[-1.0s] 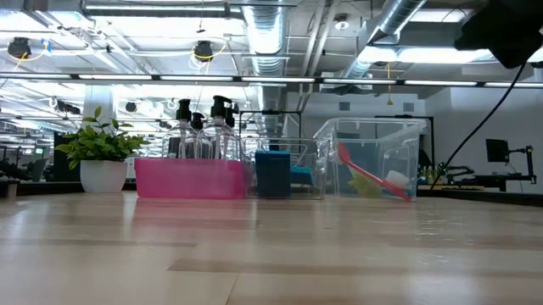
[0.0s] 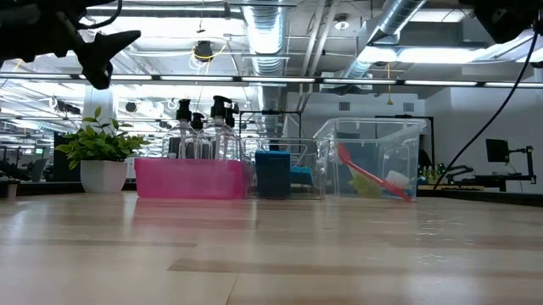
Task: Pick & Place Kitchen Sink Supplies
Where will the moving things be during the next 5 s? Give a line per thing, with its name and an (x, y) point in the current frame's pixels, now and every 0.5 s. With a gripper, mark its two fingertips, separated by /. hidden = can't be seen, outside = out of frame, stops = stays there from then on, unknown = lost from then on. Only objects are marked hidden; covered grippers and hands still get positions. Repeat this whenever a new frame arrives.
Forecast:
robot's left gripper: (139, 32)/outside (139, 34)/outside (141, 36)/(122, 2) (145, 44)/(132, 13) (148, 54)/(136, 25) stops
robot's right gripper: outside outside outside outside outside/(494, 14) (489, 35)/(474, 47) (494, 30)/(479, 45) stops

